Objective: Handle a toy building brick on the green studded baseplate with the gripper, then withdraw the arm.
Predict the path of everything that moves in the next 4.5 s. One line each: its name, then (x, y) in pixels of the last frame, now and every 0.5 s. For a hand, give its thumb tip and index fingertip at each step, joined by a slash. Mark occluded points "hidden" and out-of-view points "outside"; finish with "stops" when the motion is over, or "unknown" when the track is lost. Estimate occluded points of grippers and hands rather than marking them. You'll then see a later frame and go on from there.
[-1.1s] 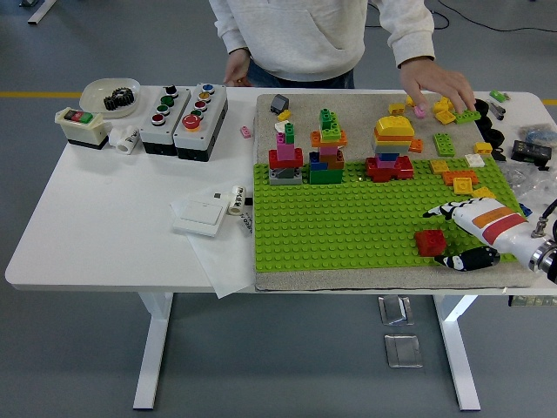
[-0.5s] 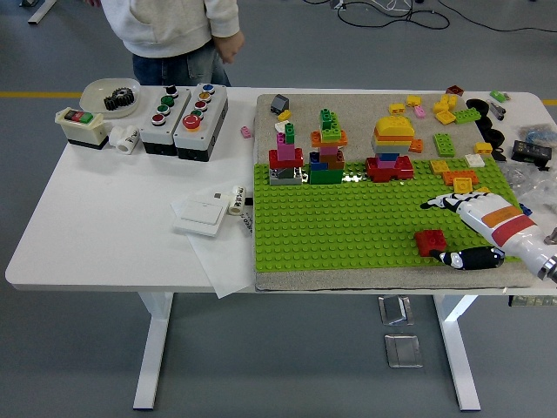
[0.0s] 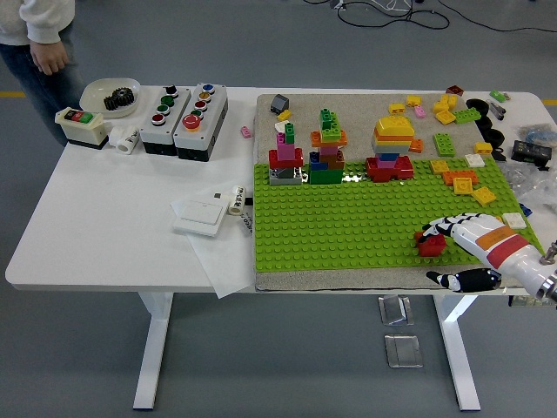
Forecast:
five-fingered robot hand: (426, 274)/(418, 241) (428, 275)/(423, 246) (426, 278)/(421, 251) (425, 280)/(419, 253) (422, 273)/(417, 246) (433, 227)/(431, 193) (446, 178)/(456, 145) (459, 147)/(467, 127) (468, 128)/(475, 116) (471, 125)/(478, 113)

